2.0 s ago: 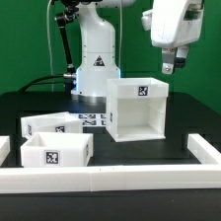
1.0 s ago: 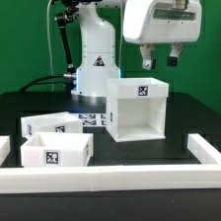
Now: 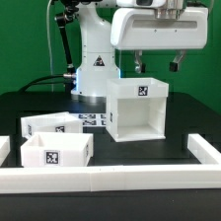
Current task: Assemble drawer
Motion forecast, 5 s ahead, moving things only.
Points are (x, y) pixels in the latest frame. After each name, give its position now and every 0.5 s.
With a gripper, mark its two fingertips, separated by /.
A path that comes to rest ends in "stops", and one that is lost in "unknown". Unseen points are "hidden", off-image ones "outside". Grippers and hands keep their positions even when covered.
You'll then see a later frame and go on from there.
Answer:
white drawer cabinet: (137, 109) (137, 109) (137, 109) (136, 110) (135, 111) (131, 118) (140, 128) (142, 128) (144, 128) (150, 127) (159, 126)
gripper: (144, 72)/(172, 71) (146, 86)/(172, 84) (150, 89)/(166, 88) (157, 89)/(159, 89) (157, 89)/(159, 89) (156, 96)/(158, 96) (167, 104)/(169, 104) (173, 107)/(176, 107) (178, 108)/(180, 108) (171, 109)/(173, 109) (177, 107)/(179, 107)

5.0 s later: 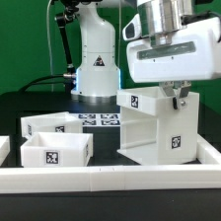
white drawer cabinet: (159, 126) (174, 131) (185, 136) stops
gripper: (177, 107)/(179, 107) (183, 114)/(184, 114) (192, 120)/(193, 120) (189, 117)/(199, 122) (177, 101)/(201, 103) (168, 93)/(200, 91) (141, 91)/(182, 83) (126, 92)/(166, 83) (83, 104)/(121, 99) (75, 110)/(113, 105) (65, 129)/(102, 127)

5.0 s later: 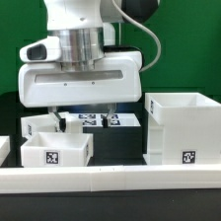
white drawer with knob: (57, 152) (57, 152) (57, 152) (57, 152) (57, 152) (56, 152) (59, 148) (72, 151) (85, 153) (96, 153) (108, 153)
gripper: (65, 129)/(102, 127) (63, 134)/(100, 132) (66, 151)/(102, 150) (71, 156)/(100, 155) (84, 155)/(87, 155) (84, 155)/(87, 155) (83, 148)/(85, 148) (90, 148)/(92, 147) (92, 148)/(93, 147) (92, 148)/(93, 147) (94, 150)/(94, 149)

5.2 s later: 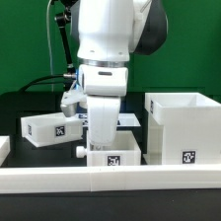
white drawer with knob: (113, 153) (121, 155) (126, 157) (128, 156) (131, 155) (132, 155) (133, 156) (135, 156) stops
gripper: (98, 150)/(98, 149) (101, 152)/(101, 151) (109, 154)/(109, 153) (111, 153)/(111, 152) (114, 153)/(114, 152) (118, 153)/(118, 152) (119, 153)/(119, 152) (119, 153)/(119, 152) (120, 153)/(120, 152) (120, 156)/(119, 150) (121, 142)/(118, 131)

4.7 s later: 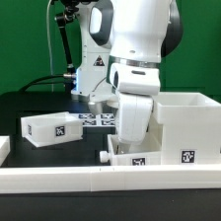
white drawer with knob: (135, 156) (135, 156) (136, 156) (136, 156) (136, 156) (138, 156) (148, 156) (165, 156) (177, 155) stops
gripper: (122, 154)/(120, 145) (114, 136)/(111, 124) (102, 140)/(98, 127) (86, 153)/(84, 138) (90, 169)/(89, 151) (104, 170)/(102, 153) (115, 169)/(111, 152) (137, 168)/(131, 151) (148, 166)/(141, 148) (110, 167)/(108, 149) (84, 143)/(88, 129)

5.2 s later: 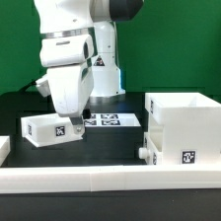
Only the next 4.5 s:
white drawer tray: (52, 129) (52, 129) (52, 129) (52, 129) (52, 129) (52, 129) (52, 129) (54, 129) (61, 129) (77, 124)
gripper: (80, 132)/(84, 120) (77, 134)/(89, 122) (69, 127)/(92, 117) (58, 119)/(85, 114) (58, 120)/(84, 114) (57, 125)/(82, 121) (57, 131)/(82, 126) (67, 129)/(73, 128) (73, 129)/(75, 128) (89, 125)/(90, 124)

